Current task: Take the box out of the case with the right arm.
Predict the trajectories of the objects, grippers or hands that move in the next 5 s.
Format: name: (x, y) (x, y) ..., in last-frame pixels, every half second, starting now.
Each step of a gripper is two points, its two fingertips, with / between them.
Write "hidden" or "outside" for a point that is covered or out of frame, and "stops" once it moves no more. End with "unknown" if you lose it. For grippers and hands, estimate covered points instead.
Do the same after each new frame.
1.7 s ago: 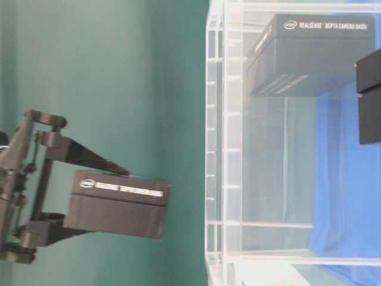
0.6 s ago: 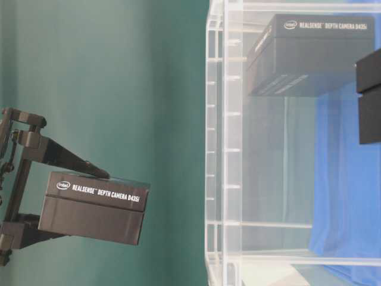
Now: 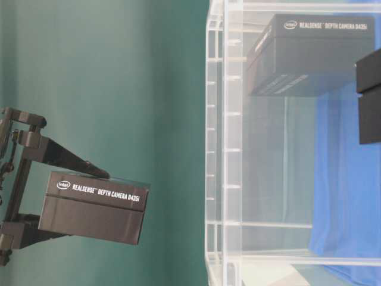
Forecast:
black RealSense camera box: (95, 208) (95, 208) (95, 208) (95, 208) (90, 211) (68, 228) (44, 243) (28, 250) (246, 268) (364, 250) (372, 253)
robot's right gripper: (85, 225)/(99, 175) (85, 224)/(98, 175) (86, 225)/(99, 175) (85, 224)/(98, 175) (84, 226)/(97, 177) (65, 243)/(81, 181) (16, 268)/(44, 180) (16, 276)/(45, 176) outside/(199, 184) outside outside

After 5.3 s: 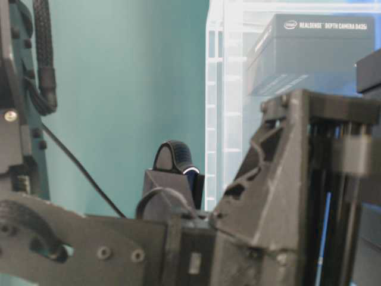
robot's right gripper: outside outside (192, 278)/(216, 158) (160, 269)/(180, 157) (119, 93)/outside outside outside outside outside outside outside

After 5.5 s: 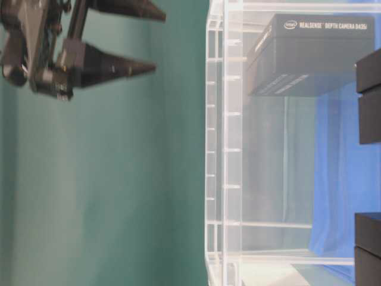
robot's right gripper: (150, 75)/(161, 16) (158, 91)/(168, 30) (158, 90)/(168, 30) (158, 93)/(168, 27) (157, 93)/(168, 26) (157, 94)/(168, 27) (157, 94)/(168, 27) (162, 95)/(172, 28) (202, 94)/(211, 27) (255, 96)/(259, 30) (271, 100)/(275, 34)

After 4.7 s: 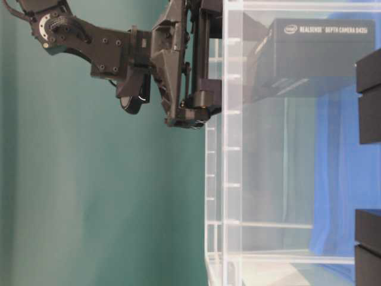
black RealSense camera box: (310, 58) (310, 56) (310, 54) (284, 54) (203, 51) (136, 49) (117, 48) (117, 48) (117, 48) (117, 47) (104, 31)
robot's right gripper: (270, 97)/(272, 31) (272, 97)/(275, 36) (270, 93)/(273, 43) (258, 87)/(259, 38) (160, 81)/(163, 32) (99, 82)/(104, 33) (90, 79)/(94, 30) (90, 79)/(95, 29) (90, 79)/(95, 29) (90, 79)/(95, 29) (83, 58)/(84, 3)

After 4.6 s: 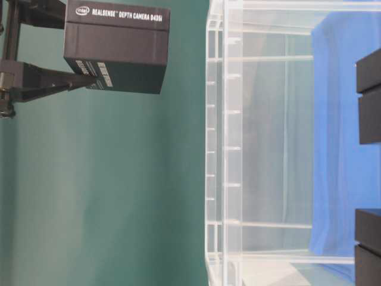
black RealSense camera box: (117, 46) (99, 25) (85, 10) (91, 2) hidden hidden hidden hidden hidden hidden hidden
robot's right gripper: (90, 78)/(94, 28) (73, 53)/outside (42, 25)/outside outside outside outside outside outside outside outside outside

